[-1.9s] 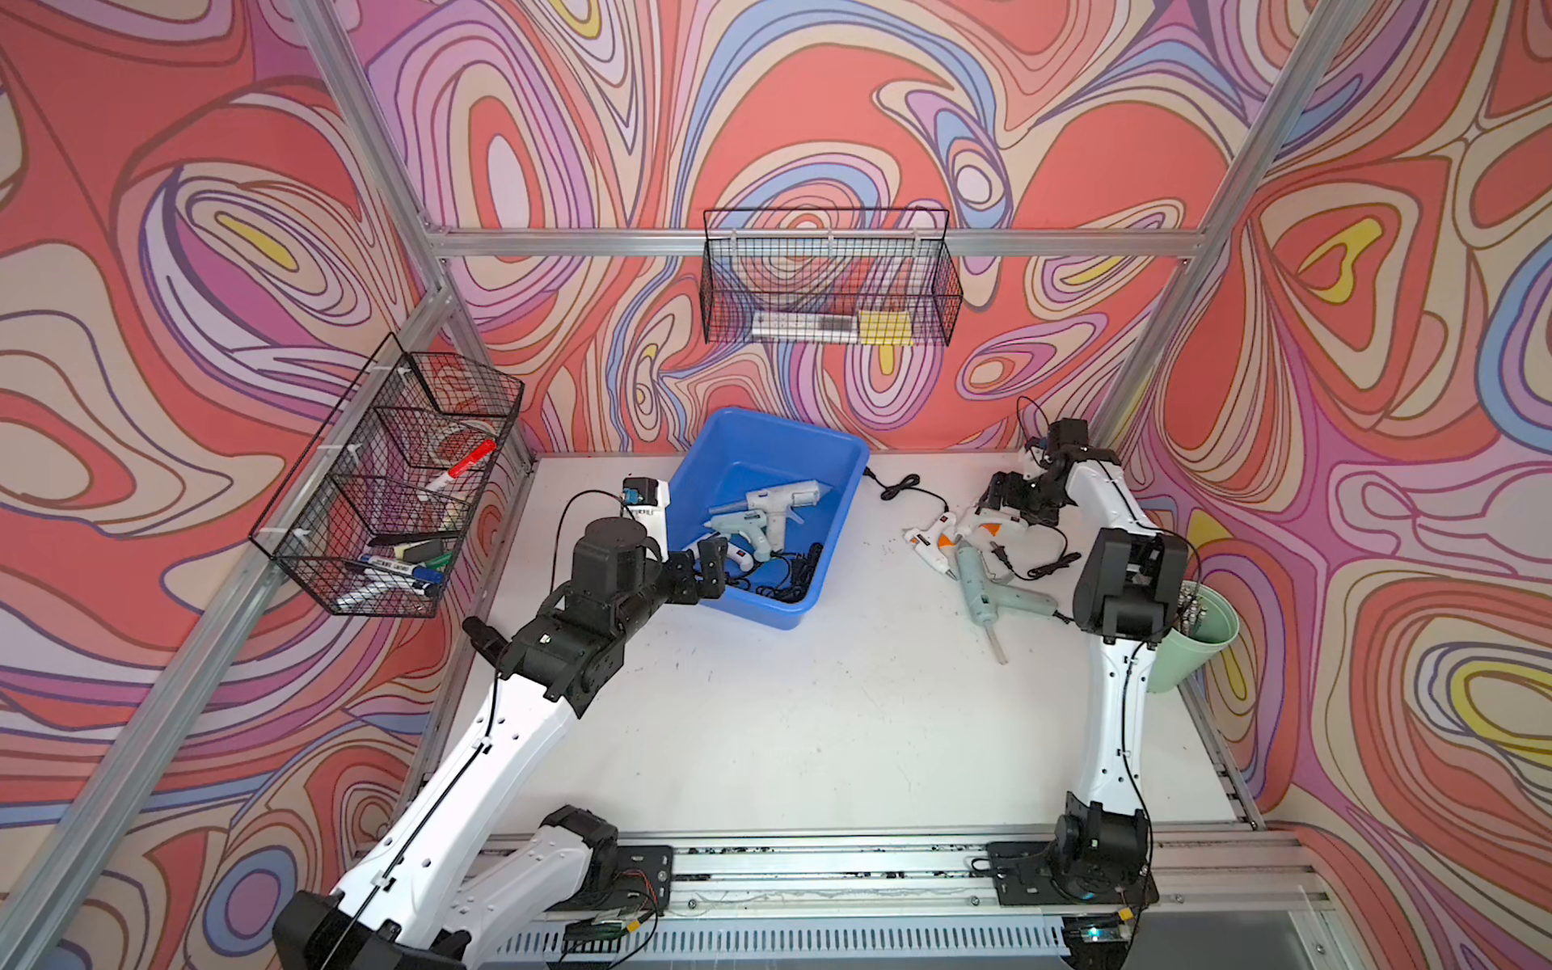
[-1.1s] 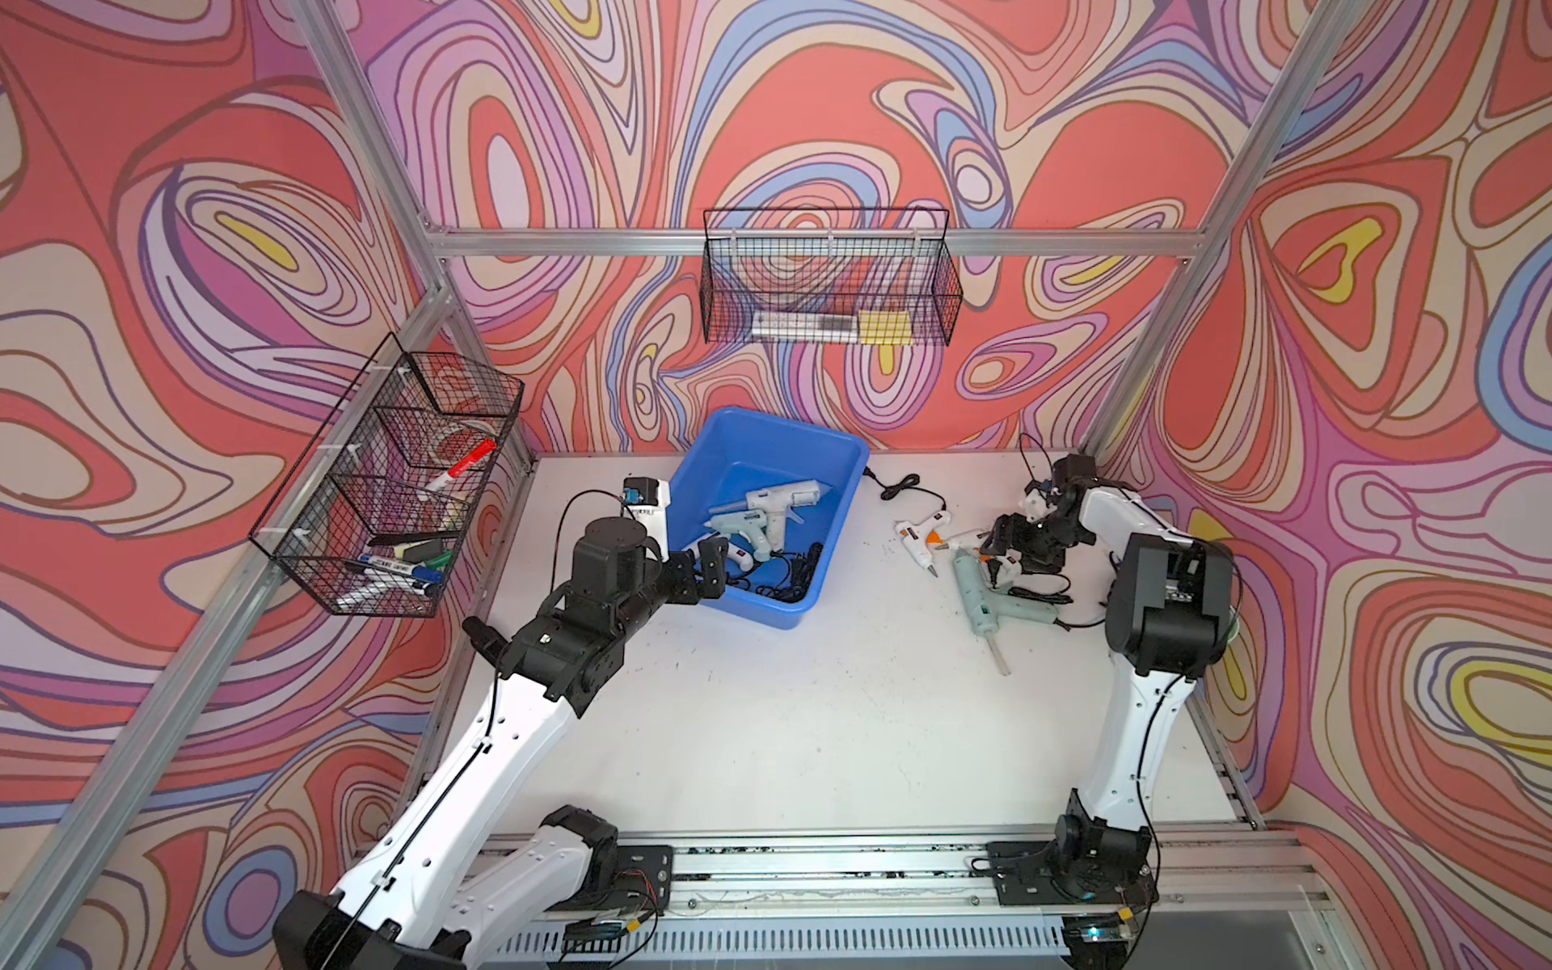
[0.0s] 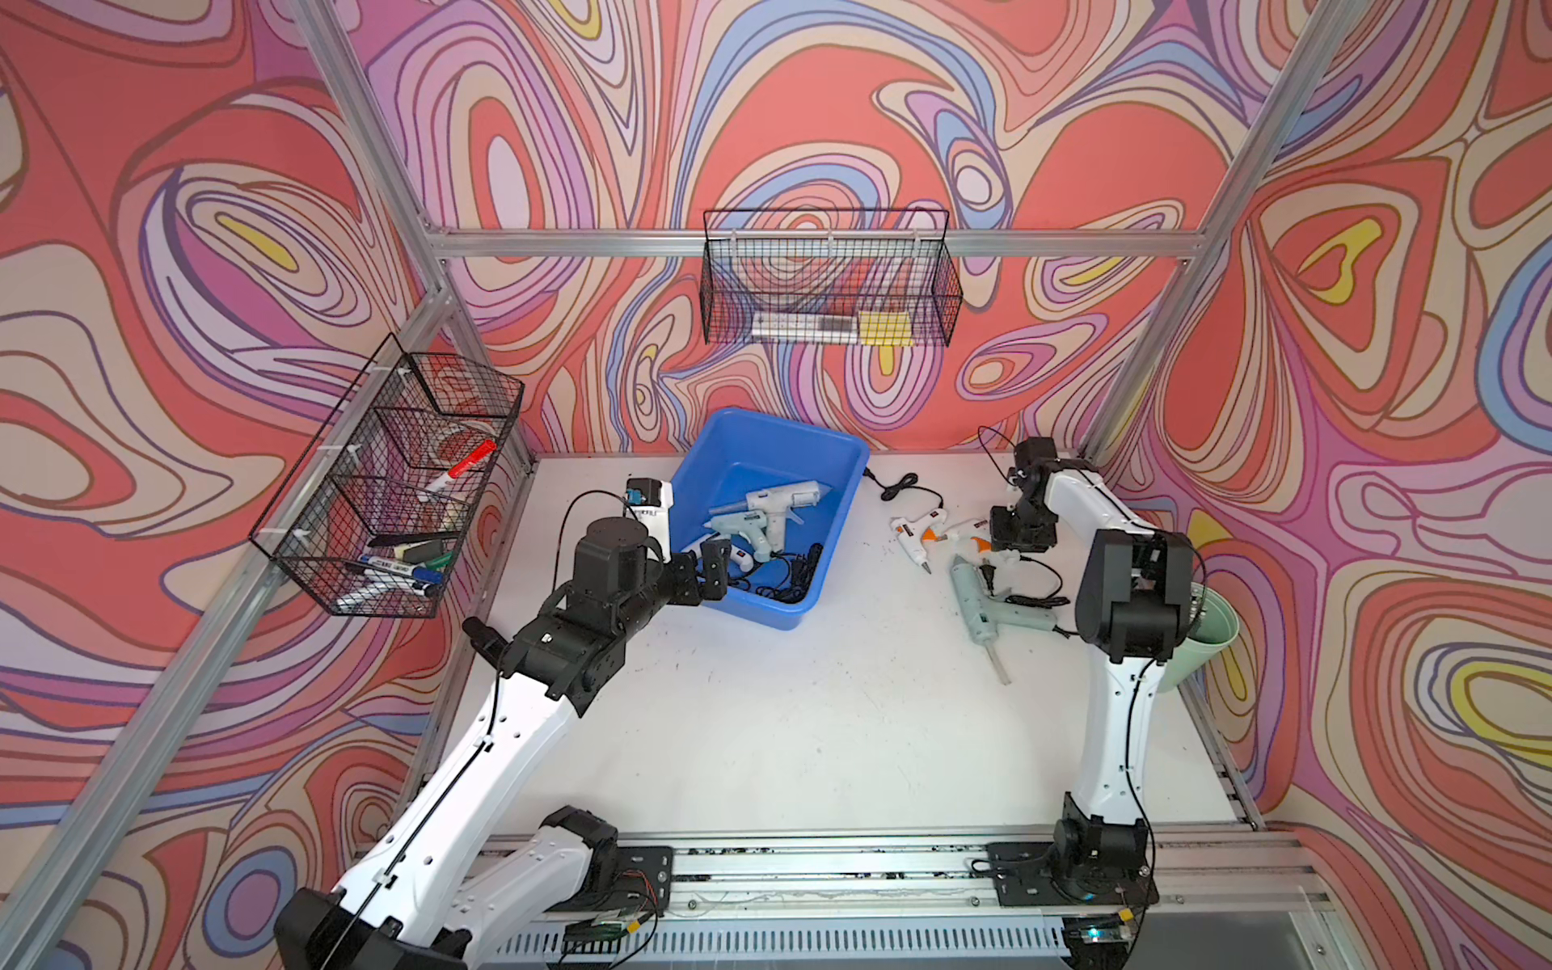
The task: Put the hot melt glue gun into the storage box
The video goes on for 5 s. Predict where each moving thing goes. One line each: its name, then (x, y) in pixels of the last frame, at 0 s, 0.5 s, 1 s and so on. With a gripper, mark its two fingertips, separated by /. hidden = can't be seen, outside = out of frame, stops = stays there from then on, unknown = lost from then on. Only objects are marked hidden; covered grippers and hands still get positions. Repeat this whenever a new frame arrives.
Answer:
white glue gun with orange trigger: (970, 536) (975, 529) (987, 514) (1002, 432) (999, 403) (956, 306) (821, 319) (734, 407) (747, 475) (743, 472) (739, 462)
robot's left gripper: (664, 543)/(728, 544) (664, 543)/(728, 544) (662, 543)/(727, 543) (661, 543)/(726, 542) (682, 536)/(743, 538) (708, 539)/(765, 544) (670, 541)/(733, 540) (641, 546)/(708, 542) (642, 550)/(709, 547) stops
robot's right gripper: (995, 549)/(1018, 551) (993, 558)/(1009, 560) (1009, 552)/(1019, 552) (1017, 475)/(1031, 475) (1002, 452)/(1016, 452) (954, 359)/(965, 358) (800, 351)/(811, 346) (751, 439)/(761, 433) (777, 495)/(786, 488) (775, 484)/(784, 478) (769, 475)/(778, 469)

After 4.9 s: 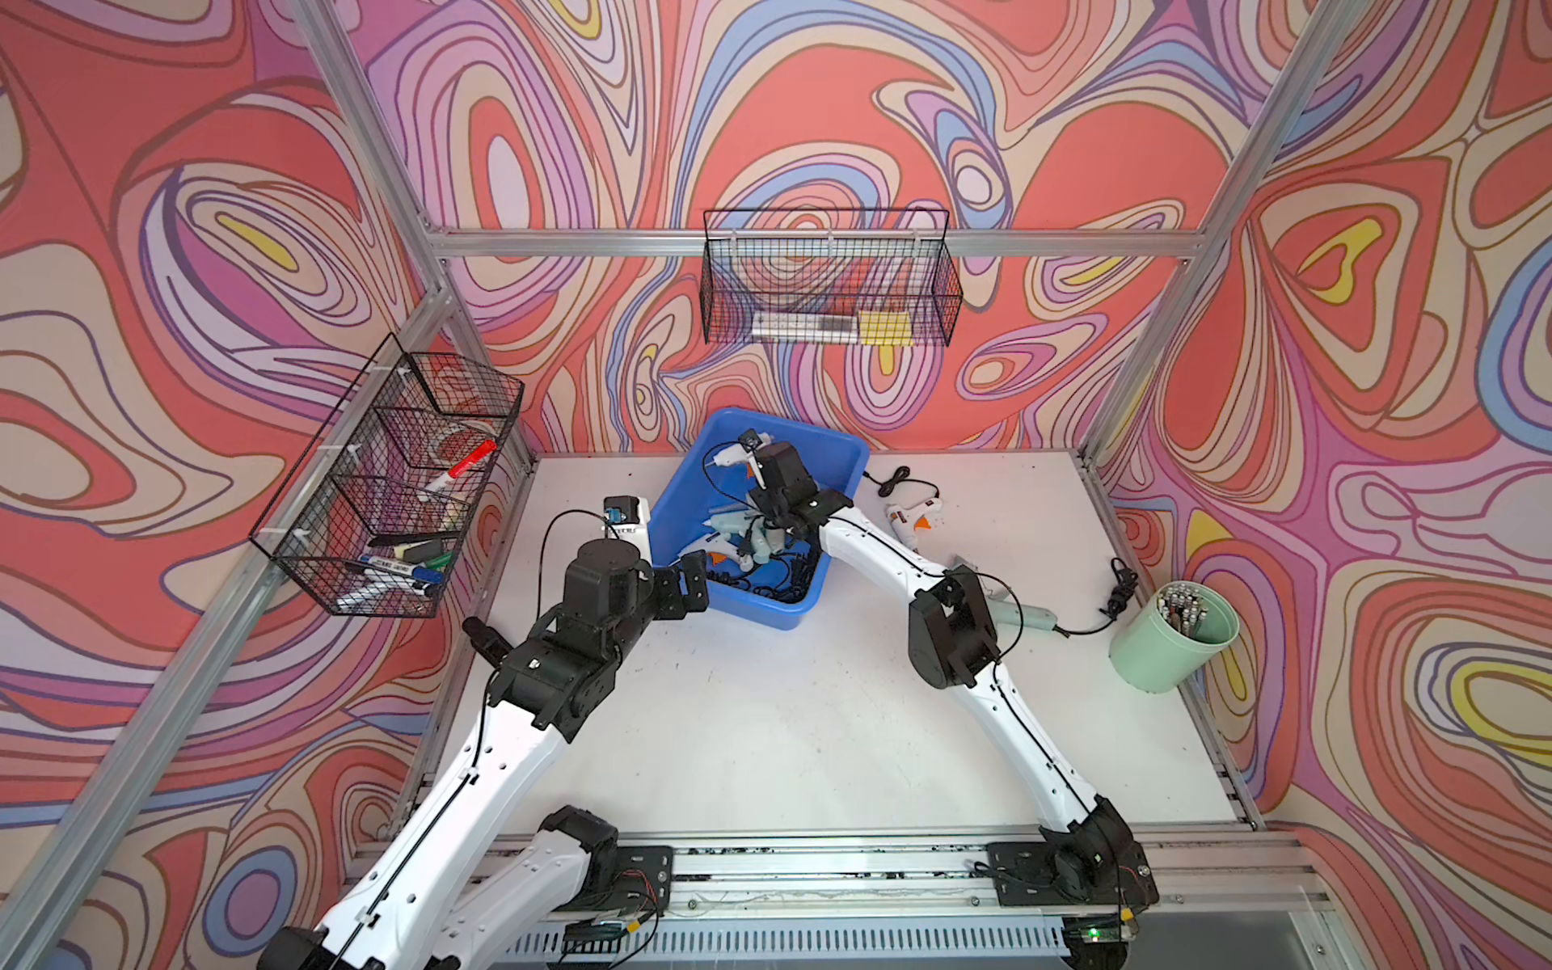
robot's left gripper: (636, 558)/(704, 555) (631, 558)/(700, 555) (631, 558)/(700, 555) (632, 558)/(700, 555) (635, 556)/(703, 554) (647, 552)/(714, 550) (649, 553)/(715, 551) (652, 554)/(718, 552) (654, 555)/(719, 552) (701, 551)/(760, 545) (789, 527)/(843, 521)
robot's right gripper: (770, 476)/(779, 471) (770, 487)/(778, 481) (768, 500)/(786, 486) (760, 476)/(793, 451) (818, 447)/(866, 427) (918, 511)/(963, 513) (905, 556)/(943, 559) (894, 536)/(923, 539) (906, 544)/(912, 544) (912, 533)/(926, 534) (896, 527)/(910, 525)

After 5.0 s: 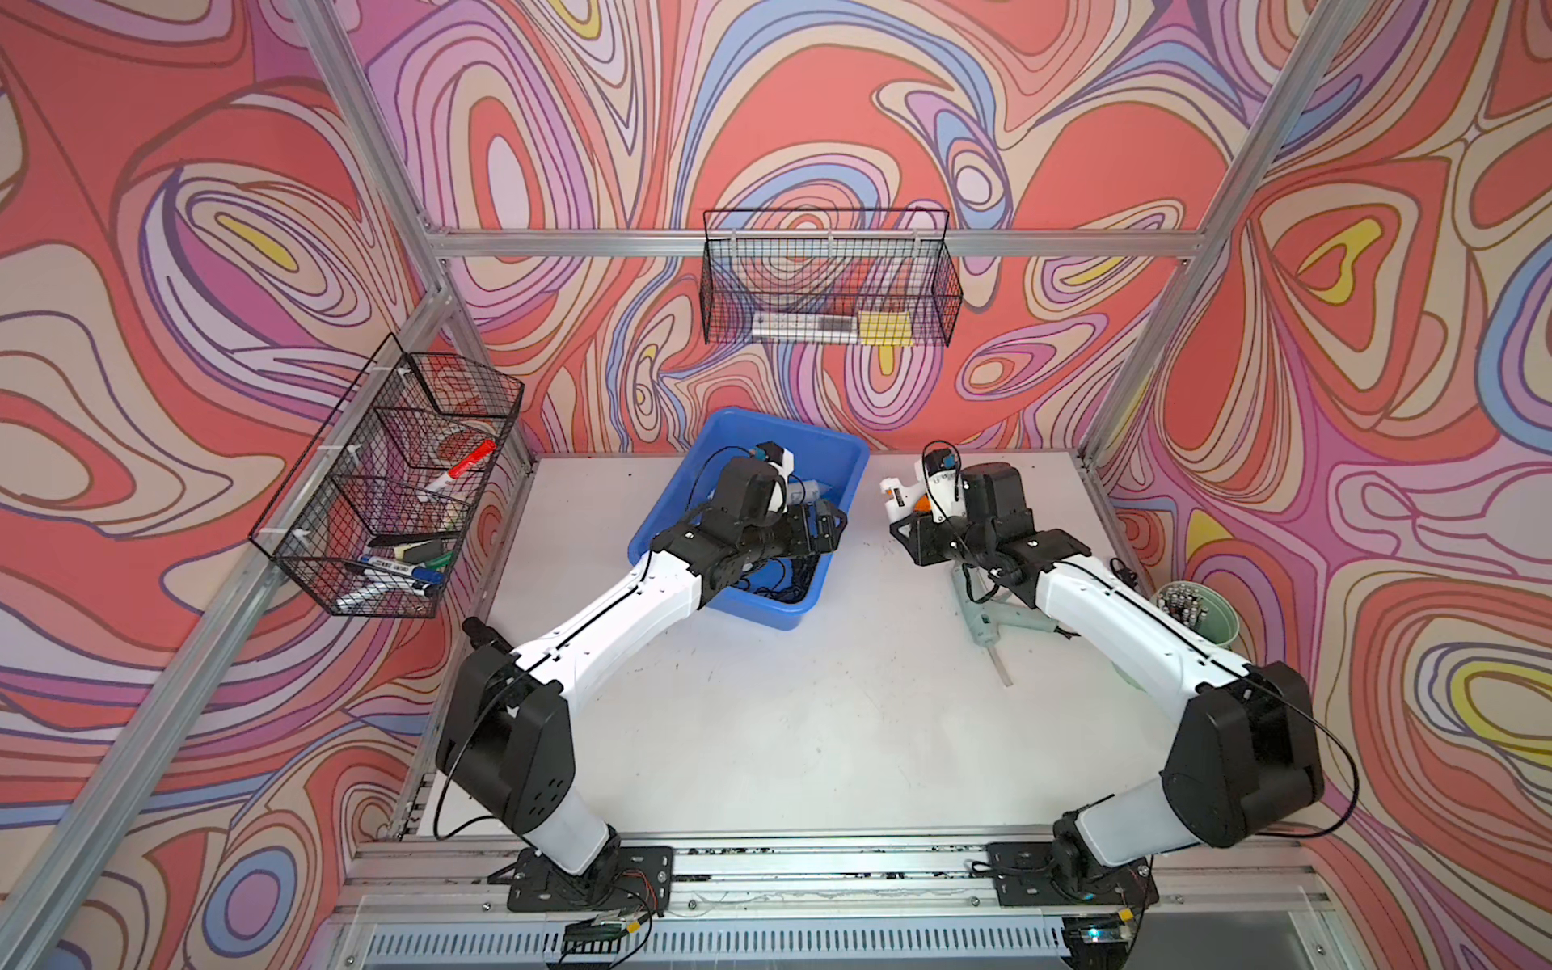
small white glue gun: (902, 504) (890, 500) (885, 496) (878, 473) (783, 420) (766, 475) (749, 526) (737, 538) (725, 545) stops
robot's left gripper: (793, 526)/(846, 520) (852, 518)/(887, 508) (872, 509)/(880, 506) (866, 485)/(876, 481) (782, 431)/(793, 427) (756, 481)/(767, 476) (744, 519)/(755, 514) (723, 526)/(742, 520) (696, 530)/(744, 517) (672, 512)/(730, 496) (670, 528)/(728, 510)
robot's right gripper: (895, 528)/(909, 525) (870, 534)/(882, 528) (863, 534)/(875, 528) (855, 528)/(902, 504) (934, 499)/(1004, 491) (971, 530)/(1045, 537) (993, 560)/(1064, 575) (996, 589)/(1064, 606) (987, 605)/(1053, 621) (984, 617)/(1045, 632) (964, 622)/(1008, 633)

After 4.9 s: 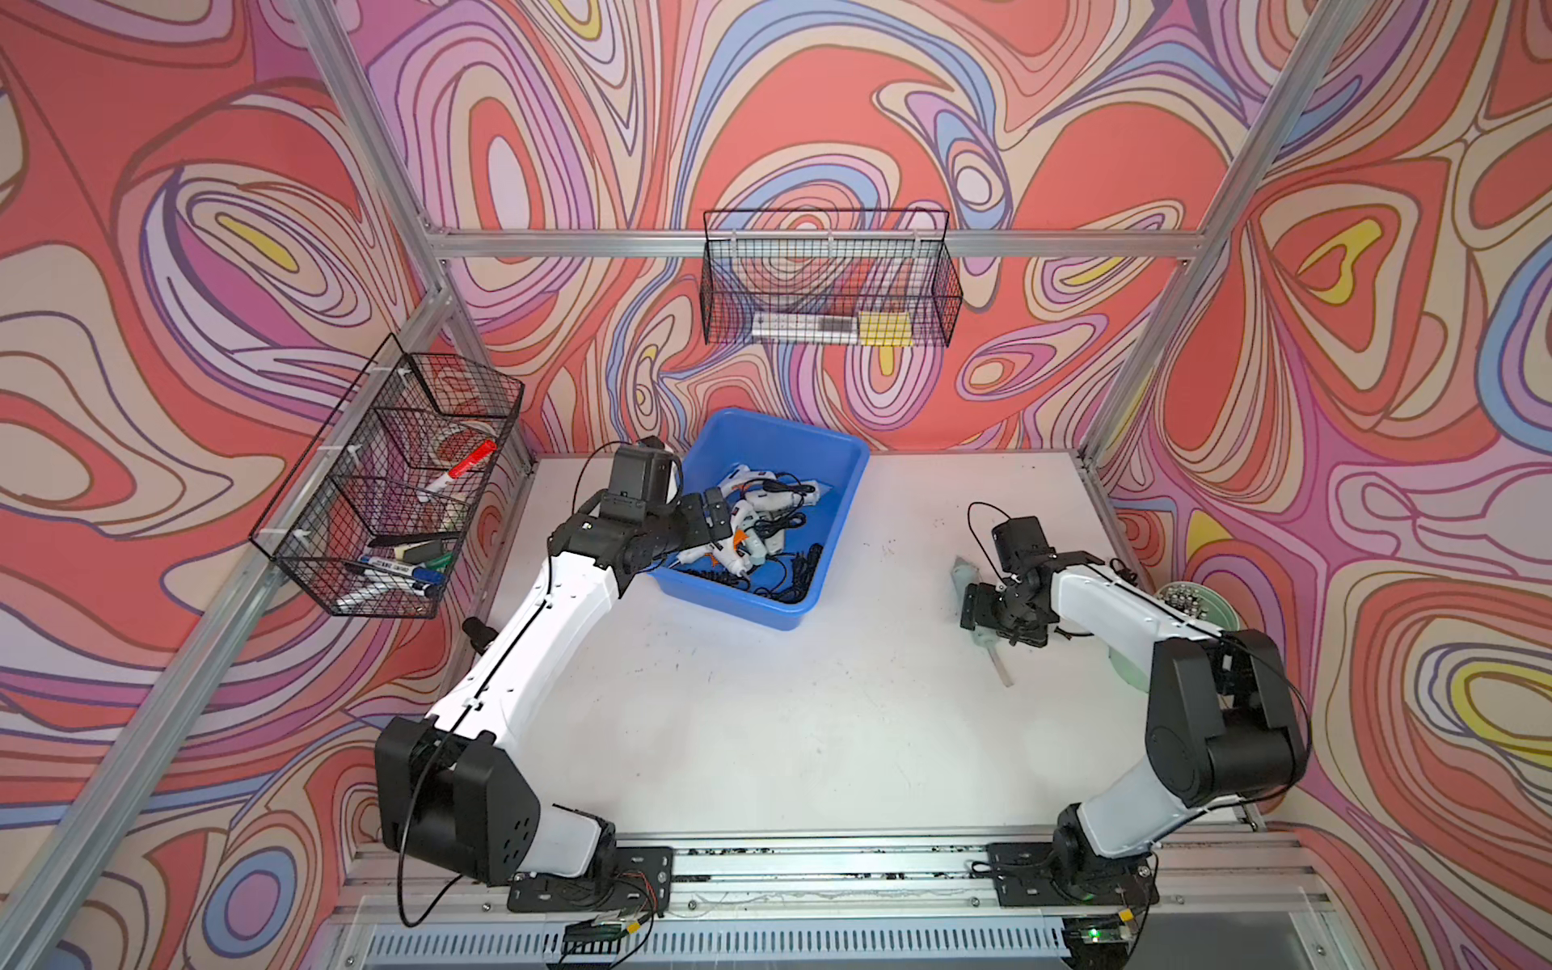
large mint green glue gun: (989, 609) (989, 609) (989, 606) (934, 601) (912, 529) (905, 517) (901, 511) (900, 509) (895, 489) (849, 436) (770, 404)
robot's left gripper: (670, 527)/(729, 511) (675, 529)/(732, 510) (677, 530)/(733, 509) (674, 534)/(730, 512) (716, 534)/(770, 516) (848, 544)/(896, 540) (879, 510)/(907, 505) (899, 513)/(914, 509) (903, 501)/(921, 496) (837, 424)/(858, 419) (744, 385)/(770, 381)
robot's right gripper: (966, 621)/(1013, 633) (963, 622)/(1001, 633) (967, 624)/(996, 631) (918, 623)/(946, 621) (898, 564)/(925, 559) (892, 559)/(916, 553) (889, 555)/(912, 550) (888, 555)/(911, 550) (890, 547)/(940, 534) (970, 530)/(1028, 522) (978, 533)/(1039, 535)

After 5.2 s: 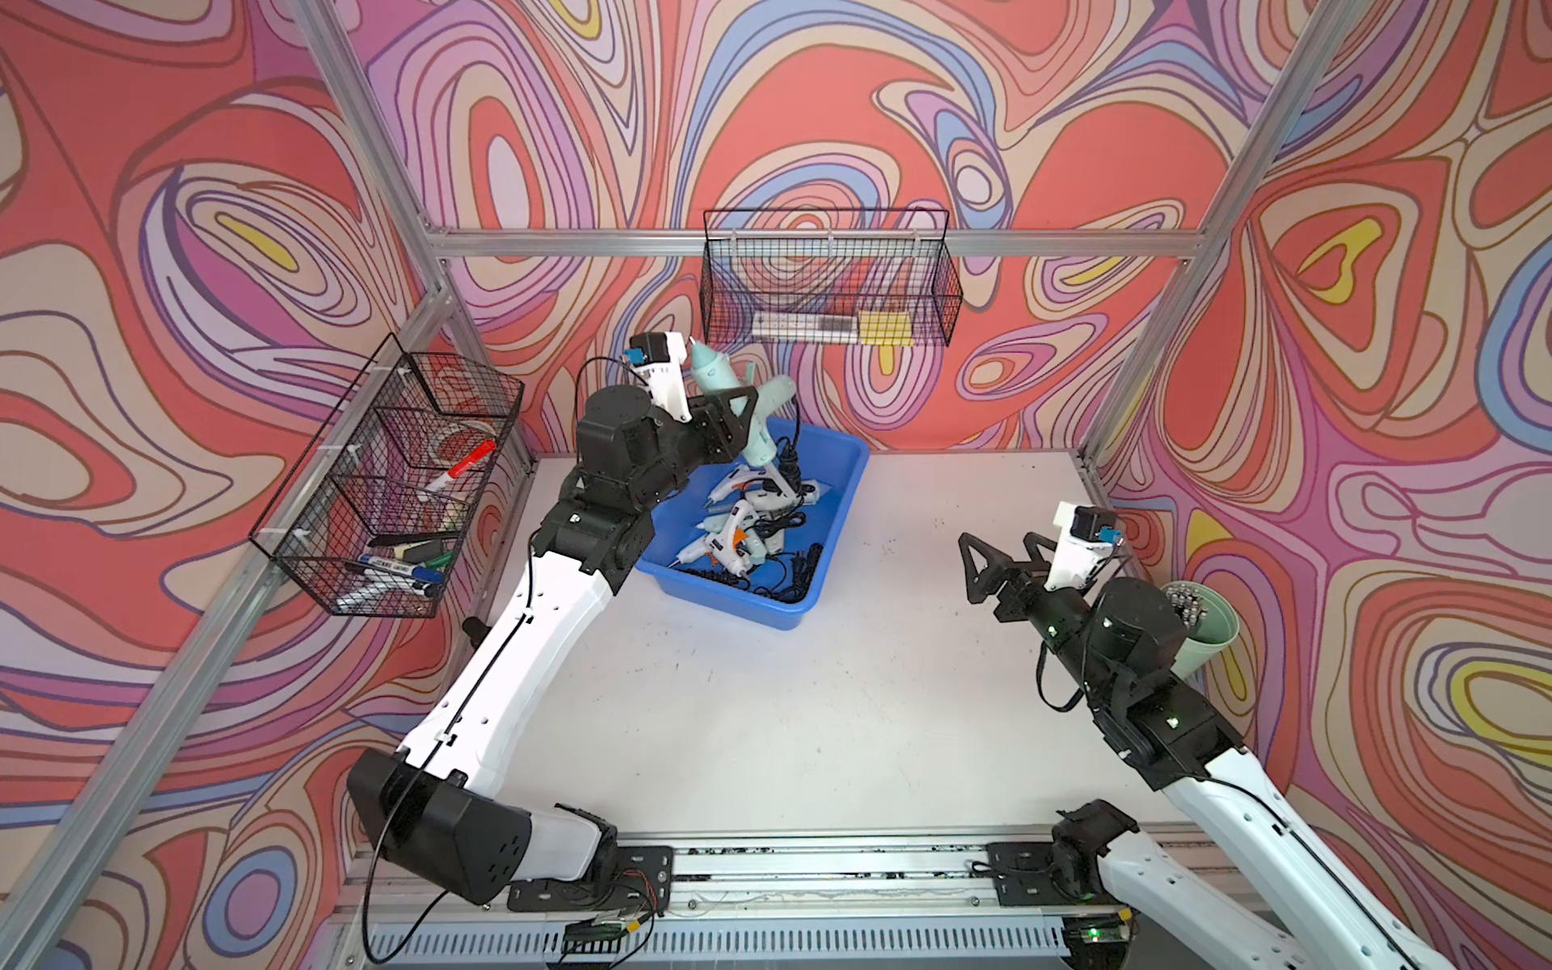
large mint green glue gun: (744, 403) (764, 453) (762, 484) (762, 497) (763, 517) (759, 533) (754, 531) stops
robot's left gripper: (730, 396)/(756, 392) (752, 436)/(775, 431) (747, 478)/(767, 471) (755, 478)/(775, 475) (761, 505)/(779, 501) (747, 512)/(778, 504) (703, 492)/(752, 484) (649, 502)/(709, 495) (592, 586)/(656, 573) (586, 594)/(649, 588) (587, 602)/(648, 598)
robot's right gripper: (965, 537)/(1024, 537) (952, 537)/(1010, 536) (937, 541)/(995, 539) (939, 544)/(998, 541) (936, 544)/(994, 542) (935, 544)/(994, 542) (946, 535)/(1007, 537) (997, 541)/(1068, 555) (997, 591)/(1069, 595) (1003, 581)/(1067, 588) (984, 563)/(1043, 569)

